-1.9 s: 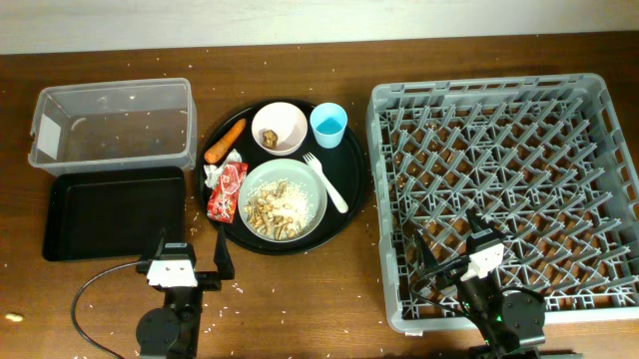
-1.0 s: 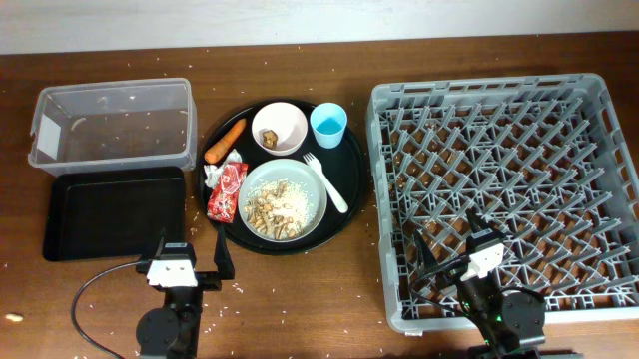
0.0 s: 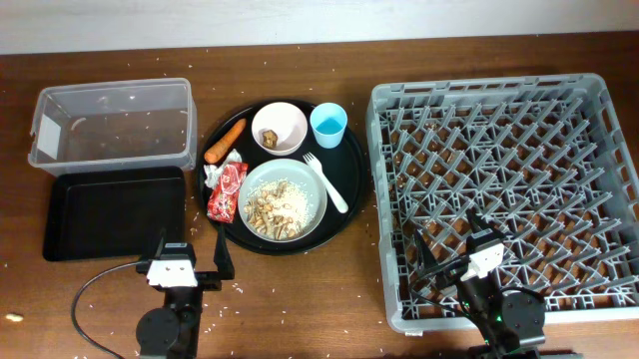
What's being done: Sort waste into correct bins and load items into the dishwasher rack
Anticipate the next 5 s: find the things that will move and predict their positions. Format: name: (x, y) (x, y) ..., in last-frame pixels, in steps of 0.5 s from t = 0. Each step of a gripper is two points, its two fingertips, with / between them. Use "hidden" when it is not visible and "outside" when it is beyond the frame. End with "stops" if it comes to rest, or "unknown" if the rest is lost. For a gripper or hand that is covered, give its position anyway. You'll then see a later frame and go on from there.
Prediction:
robot's left gripper: (166, 230)/(220, 228) (166, 230)/(220, 228) (166, 230)/(220, 228) (166, 230)/(220, 228) (161, 224)/(217, 222) (152, 157)/(214, 159) (181, 95)/(236, 101) (191, 5)/(247, 16) (243, 111)/(287, 124) (278, 134)/(293, 141) (216, 164)/(243, 168)
robot's right gripper: (417, 230)/(465, 212) (417, 230)/(465, 212) (417, 230)/(465, 212) (416, 231)/(464, 212) (418, 228)/(466, 209) (429, 198)/(484, 178) (411, 156)/(459, 143) (391, 166)/(433, 154) (392, 175)/(433, 164) (395, 175)/(437, 164) (395, 178)/(438, 167)

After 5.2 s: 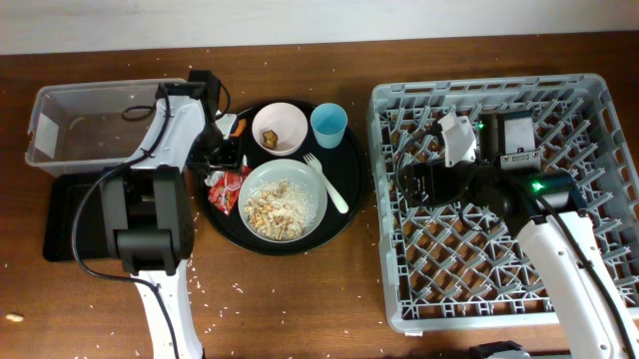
red snack wrapper: (228, 187) (215, 172) (156, 105) (165, 124) (165, 124) (165, 124) (165, 124) hidden hidden (165, 124) (165, 124)
crumpled white napkin: (221, 172) (208, 159) (145, 94) (133, 128) stops
grey plate: (283, 200) (285, 200) (285, 200) (285, 200) (285, 200) (285, 200) (286, 199) (290, 192) (288, 183) (187, 177) (107, 202)
rice and food scraps: (277, 209) (280, 210) (280, 210) (280, 210) (280, 210) (280, 210) (282, 209) (286, 201) (284, 191) (187, 188) (109, 212)
robot's left gripper: (213, 174)/(240, 175) (231, 180)/(231, 180) (129, 79)/(129, 79) (106, 118)/(153, 100) (235, 133)/(279, 138) (218, 188)/(241, 186) (236, 198)/(245, 197) (254, 204)/(254, 204) (251, 181)/(251, 181) (146, 188)/(146, 188) (59, 229)/(59, 229)

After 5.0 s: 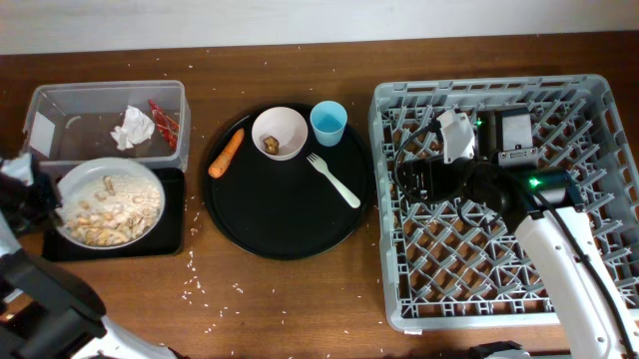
grey plate: (109, 202) (81, 202) (53, 202) (48, 192) (48, 179) (48, 167) (127, 154) (226, 141) (307, 132) (314, 139) (332, 143)
rice and food scraps: (110, 212) (103, 211) (95, 210) (97, 211) (100, 212) stops
robot's left gripper: (65, 224)/(65, 224) outside outside outside outside (6, 154)/(6, 154) (52, 166)/(52, 166) (153, 156)/(153, 156) (274, 126)/(274, 126) (265, 125)/(265, 125) (242, 117)/(287, 130)
robot's right gripper: (395, 175)/(437, 165) (401, 182)/(445, 173) (402, 182)/(446, 173) (402, 182)/(446, 173) (402, 182)/(446, 173) (402, 182)/(446, 173) (402, 182)/(446, 173) (392, 167)/(434, 155) (334, 144)/(357, 134) (361, 134)/(363, 134) (370, 137)/(370, 137)

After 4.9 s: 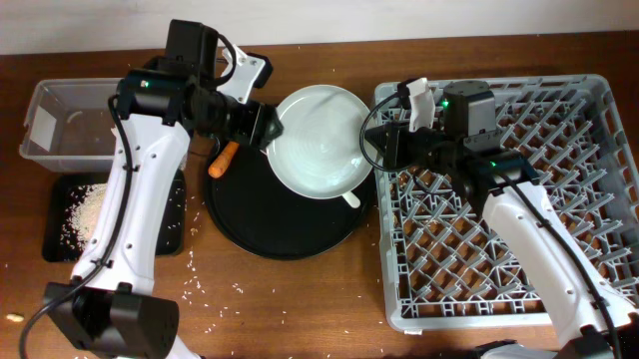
grey plate: (321, 142) (380, 150) (485, 109) (486, 115) (486, 120) hidden hidden hidden hidden hidden hidden
pink bowl: hidden (280, 133) (280, 133) (280, 133) (280, 133) (280, 133) (280, 133) (282, 137) (200, 154) (97, 175) (2, 146)
brown food chunk: hidden (271, 145) (271, 145) (271, 145) (271, 145) (271, 145) (271, 145) (270, 149) (194, 162) (100, 177) (3, 149)
robot's left gripper: (248, 120)/(283, 131) (214, 106)/(264, 121) (212, 100)/(262, 115) (212, 99)/(262, 115) (212, 99)/(262, 115) (212, 98)/(262, 114) (239, 107)/(265, 112) (263, 136)/(263, 136) (173, 104)/(173, 104) (2, 138)/(2, 138) outside
robot's right gripper: (368, 134)/(368, 134) (429, 141)/(429, 141) (558, 90)/(558, 90) (525, 97)/(525, 97) (506, 100)/(560, 91) (509, 63)/(577, 75) (407, 122)/(460, 119) (407, 127)/(459, 125) (407, 128)/(459, 125) (405, 132)/(456, 130) (404, 133)/(455, 130)

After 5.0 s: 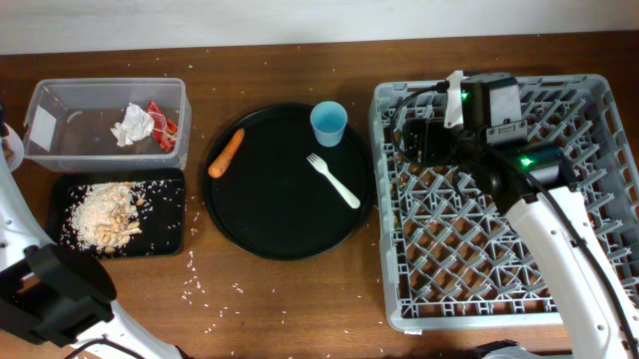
pink bowl: (2, 146) hidden hidden hidden (11, 159) (39, 122) (171, 89) (312, 124) (346, 138) (415, 127) (480, 110)
brown food chunk: (3, 149) hidden hidden hidden hidden hidden (89, 196) stops
robot's left gripper: outside outside outside outside outside outside (178, 93)/(178, 93) (290, 115)/(290, 115) (310, 126)/(310, 126) (327, 109)/(369, 129) (195, 98)/(245, 99)
robot's right gripper: (404, 133)/(455, 130) (405, 134)/(456, 132) (404, 138)/(455, 136) (404, 139)/(454, 136) (404, 139)/(454, 136) (404, 139)/(454, 136) (400, 132)/(450, 129) (338, 127)/(370, 118) (361, 130)/(363, 129) (446, 141)/(446, 141) (492, 72)/(492, 71)

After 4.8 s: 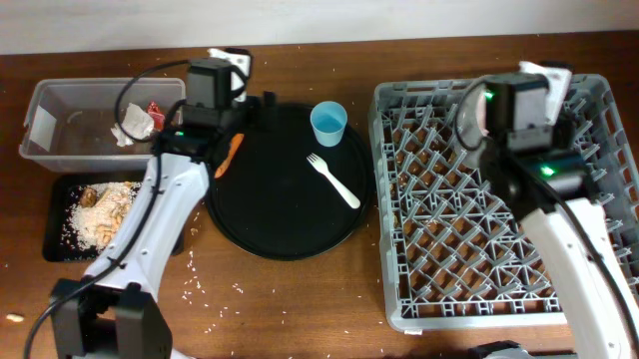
pink bowl: (496, 112) (456, 109) (448, 118) (439, 127) (432, 134) (432, 136) (431, 138) stops
blue cup: (329, 123) (329, 123) (329, 123) (329, 123) (329, 123) (329, 123) (312, 115) (291, 92) (297, 84) (316, 91) (332, 98)
robot's left gripper: (219, 95)/(268, 100) (196, 102)/(246, 103) (196, 104)/(246, 105) (196, 104)/(246, 105) (214, 64)/(264, 71) (296, 103)/(326, 111) (310, 119)/(310, 119) (274, 77)/(274, 77) (298, 84)/(298, 84) (325, 93)/(325, 93) (325, 93)/(324, 91)
robot's right gripper: (547, 113)/(547, 113) (462, 90)/(462, 90) (466, 101)/(468, 99) (414, 111)/(444, 82) (447, 92)/(509, 85) (447, 125)/(505, 119) (446, 127)/(503, 120) (323, 121)/(352, 94) (329, 124)/(342, 92) (329, 112)/(339, 90) (333, 110)/(340, 94)

